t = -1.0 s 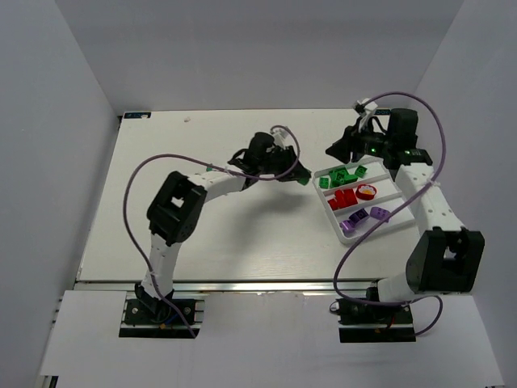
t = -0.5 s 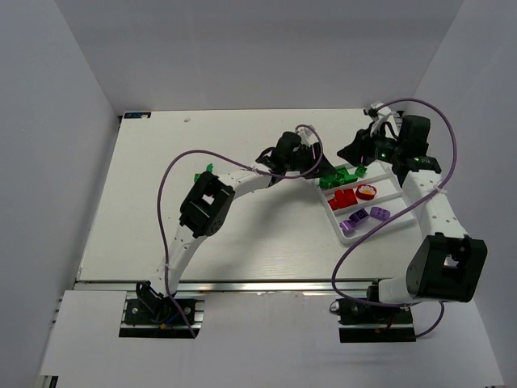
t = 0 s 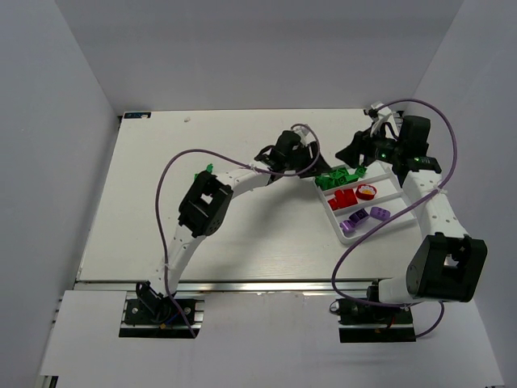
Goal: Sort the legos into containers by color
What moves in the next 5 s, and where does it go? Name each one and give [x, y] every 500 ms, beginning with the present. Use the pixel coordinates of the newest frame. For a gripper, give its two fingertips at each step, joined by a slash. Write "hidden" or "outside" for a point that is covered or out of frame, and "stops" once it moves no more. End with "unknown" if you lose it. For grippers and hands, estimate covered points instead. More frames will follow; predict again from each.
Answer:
small green lego piece: [209, 168] [209, 168] [209, 168] [210, 168] [210, 169] hidden hidden hidden [333, 175] stops
square green lego brick: [199, 179] [199, 179] [193, 185] [188, 190] [188, 190] hidden hidden hidden [188, 190] stops
robot's left gripper: [320, 172]/[330, 169] [214, 153]/[236, 146] [198, 172]/[217, 172] [202, 169]/[215, 169] [213, 168]/[218, 168] [296, 181]/[300, 181] [330, 170]/[333, 170] [334, 171]/[342, 170] [316, 171]/[328, 169] [207, 151]/[229, 142] [174, 164]/[197, 150]
robot's right gripper: [336, 154]/[347, 147] [336, 167]/[351, 158] [336, 170]/[345, 165] [335, 171]/[343, 166] [335, 172]/[342, 168] [339, 169]/[339, 169] [340, 168]/[340, 168] [340, 169]/[340, 169] [335, 172]/[341, 167] [267, 195]/[274, 176] [186, 199]/[200, 184]

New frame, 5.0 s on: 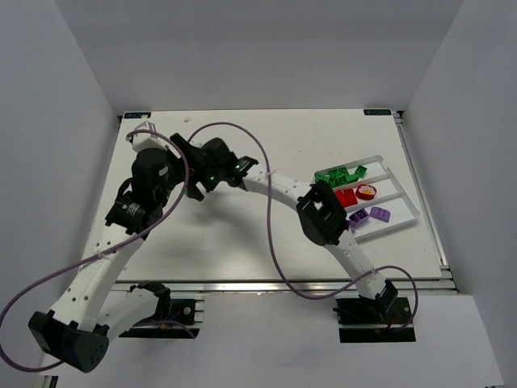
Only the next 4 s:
square green lego brick: [188, 190] [188, 190] hidden hidden hidden hidden [376, 172] stops
robot's left gripper: [177, 163]/[200, 150] [163, 176]/[187, 161] [157, 179]/[180, 163] [170, 177]/[192, 161] [202, 181]/[223, 168] [206, 177]/[226, 165] [206, 178]/[225, 166] [205, 178]/[224, 166] [204, 172]/[224, 162]
robot's right gripper: [190, 195]/[203, 179] [181, 193]/[197, 182] [186, 192]/[192, 186] [243, 165]/[247, 158] [355, 167]/[363, 163] [370, 162]/[378, 161] [367, 162]/[383, 162] [362, 155]/[384, 152] [355, 140]/[378, 133]

